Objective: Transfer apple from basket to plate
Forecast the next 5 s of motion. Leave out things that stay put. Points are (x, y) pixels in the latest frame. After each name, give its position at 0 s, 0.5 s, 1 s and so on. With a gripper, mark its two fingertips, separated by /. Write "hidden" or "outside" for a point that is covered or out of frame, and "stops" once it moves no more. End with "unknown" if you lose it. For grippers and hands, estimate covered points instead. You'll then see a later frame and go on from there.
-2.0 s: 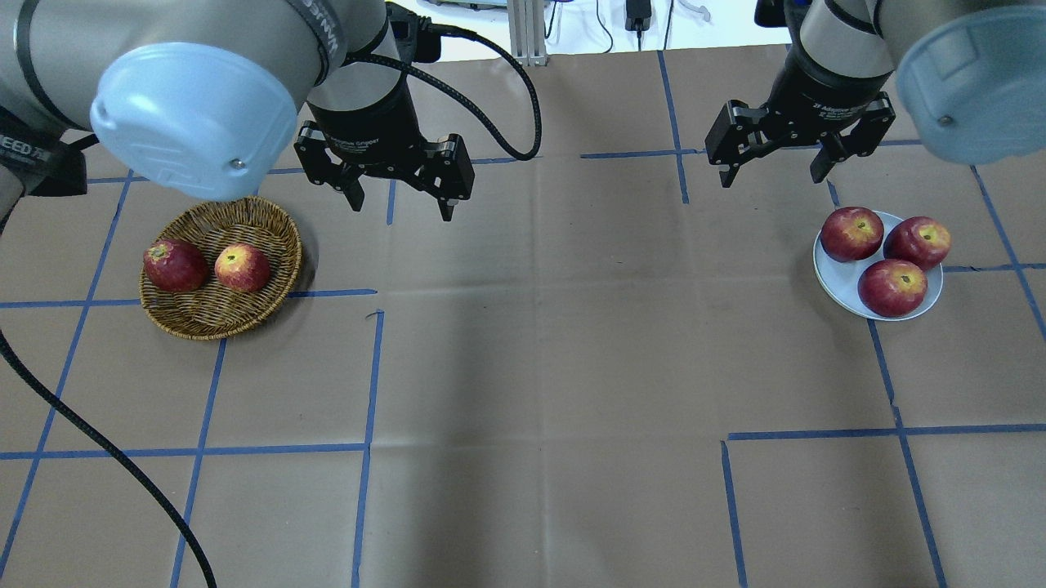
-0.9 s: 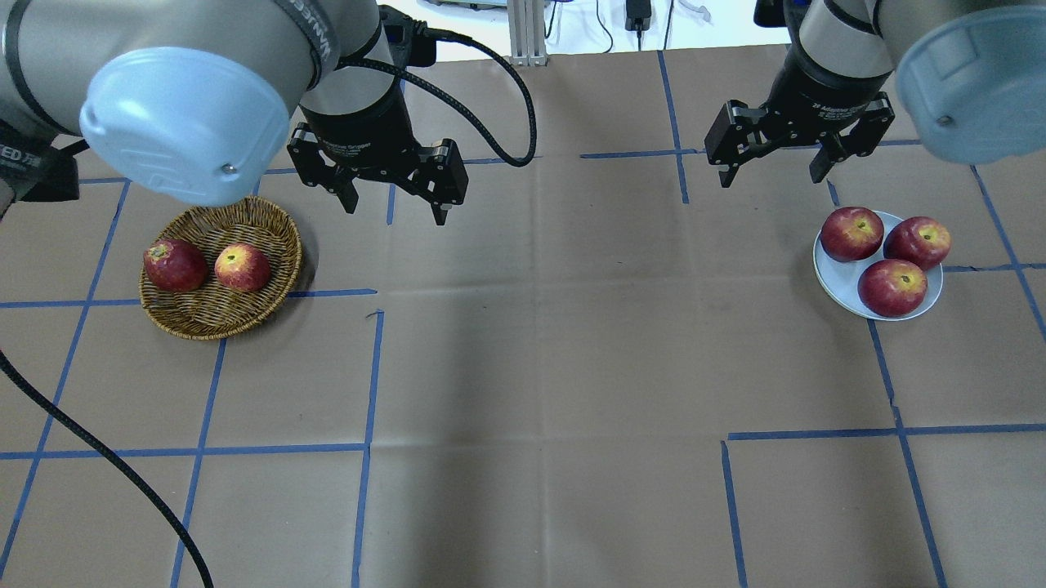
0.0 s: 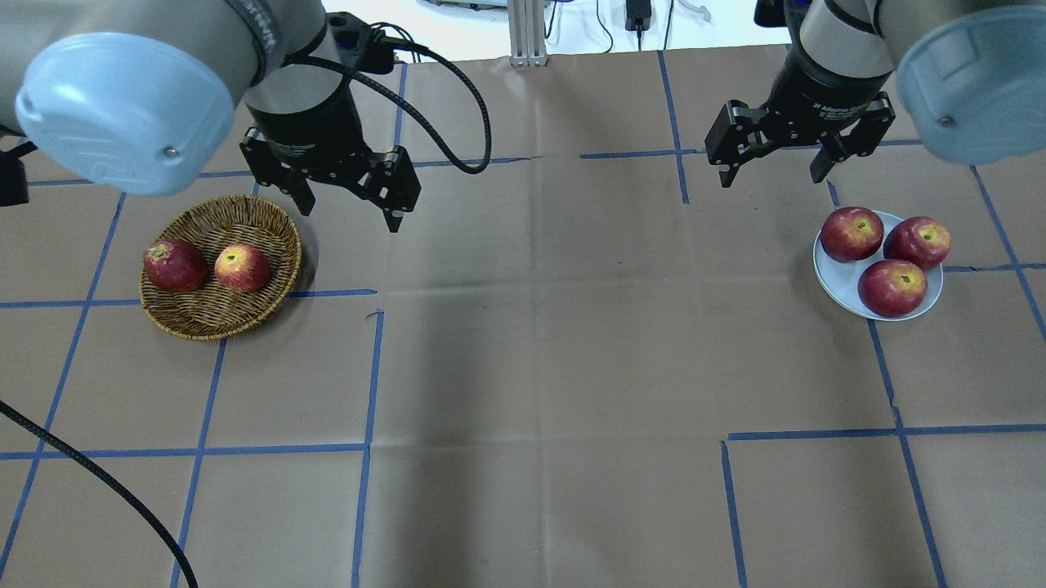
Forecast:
red-yellow apple: (242, 268) (242, 268) (242, 268) (242, 268) (242, 268) (240, 267) (242, 250) (326, 213) (466, 243) (526, 262) (535, 270)
robot's left gripper: (315, 213)/(393, 227) (185, 223)/(255, 238) (158, 245)/(216, 261) (194, 250)/(245, 266) (212, 263)/(259, 279) (231, 268)/(266, 280) (242, 253)/(268, 262) (325, 215)/(356, 221) (456, 245)/(488, 248) (518, 264)/(549, 267) (524, 273)/(556, 277)

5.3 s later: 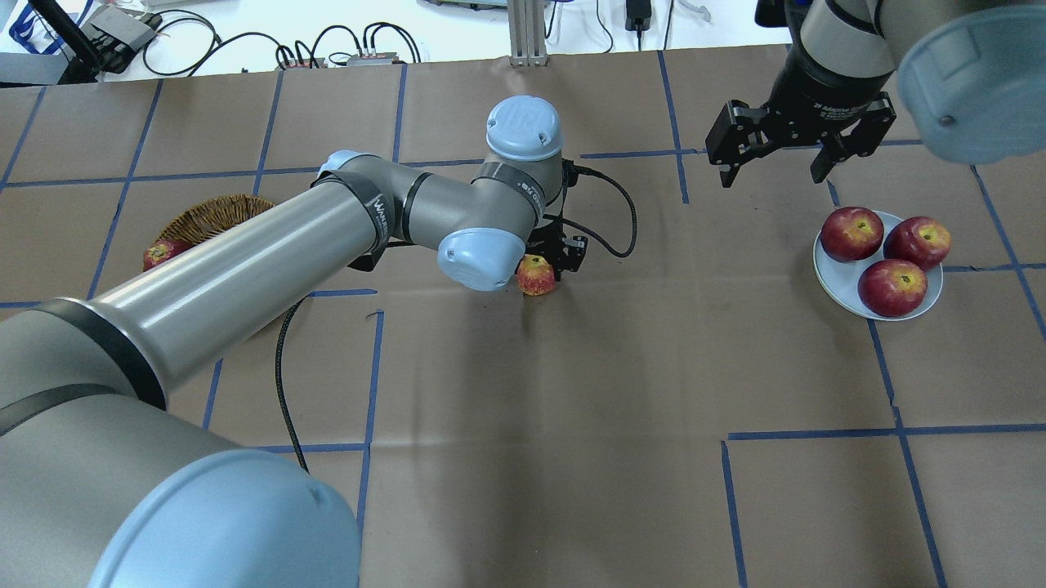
red-yellow apple: (536, 273) (537, 270) (538, 269) (538, 269) (538, 269) (538, 269) (538, 269) (538, 271) (540, 269) (549, 248) (612, 201)
robot's left gripper: (520, 269)/(556, 275) (502, 250)/(560, 259) (403, 211)/(474, 217) (266, 209)/(347, 217) (216, 208)/(298, 213) (217, 209)/(298, 213) (222, 208)/(301, 212) stops
robot's right gripper: (728, 179)/(811, 176) (727, 179)/(811, 176) (725, 180)/(808, 177) (706, 181)/(790, 177) (580, 202)/(653, 197) (516, 236)/(580, 227) (509, 258)/(565, 247) (516, 277)/(570, 266) (520, 274)/(566, 265) (527, 248)/(557, 242) (572, 196)/(607, 192)

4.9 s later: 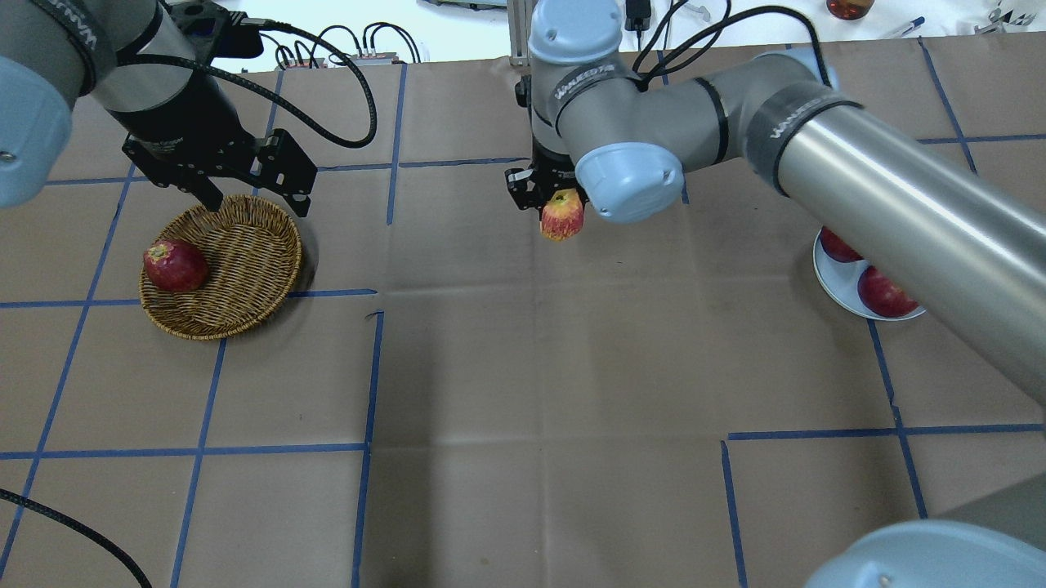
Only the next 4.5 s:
red-yellow apple: (562, 214) (736, 169) (885, 175) (919, 216) (914, 235) stops
robot's left gripper: (225, 208)/(304, 212) (226, 208)/(305, 212) (230, 208)/(309, 212) (232, 209)/(311, 212) (236, 209)/(314, 213) (238, 209)/(316, 214) (239, 210)/(317, 214) (240, 209)/(318, 213) (247, 212)/(325, 218) (259, 220)/(336, 228)
robot's right gripper: (546, 213)/(579, 208) (693, 158)/(731, 155) (873, 173)/(909, 167) (903, 222)/(936, 215) (892, 234)/(924, 227) (894, 231)/(940, 220) (906, 196)/(972, 180) (851, 171)/(928, 159) (760, 177)/(843, 167) (735, 181)/(819, 170)

